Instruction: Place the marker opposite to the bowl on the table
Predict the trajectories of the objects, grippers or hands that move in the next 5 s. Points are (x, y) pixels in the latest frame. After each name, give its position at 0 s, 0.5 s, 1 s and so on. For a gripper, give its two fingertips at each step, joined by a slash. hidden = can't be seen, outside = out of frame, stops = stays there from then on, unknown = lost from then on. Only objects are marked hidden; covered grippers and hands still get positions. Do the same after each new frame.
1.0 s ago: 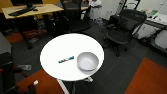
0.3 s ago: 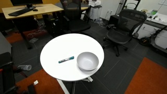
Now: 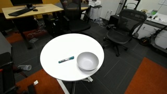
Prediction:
gripper: outside (18, 26)/(12, 20) (34, 39)/(29, 32) (44, 48)/(39, 40) (52, 52)/(48, 43) (60, 54)/(57, 46) (68, 59)/(64, 51) (71, 62)/(67, 54) (70, 63)/(67, 55) (70, 64)/(67, 57) (70, 61)/(69, 60)

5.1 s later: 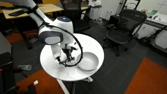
teal-capped marker: (67, 61) (66, 58) (65, 51) (64, 48) (63, 44) (64, 43) (63, 41) (62, 40) stops
gripper: (70, 61)/(69, 60) (69, 59)/(68, 57) (68, 51)/(67, 50) (66, 47)/(65, 46) (65, 44)/(64, 44) (65, 43)/(64, 43) (65, 41)/(63, 40) (64, 39)/(62, 39) (66, 37)/(60, 36) (67, 31)/(60, 30) (65, 26)/(57, 25)

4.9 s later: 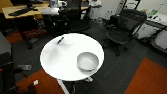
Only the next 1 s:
gripper: (66, 27)/(58, 26) (63, 23)/(54, 23) (56, 23)/(46, 22)

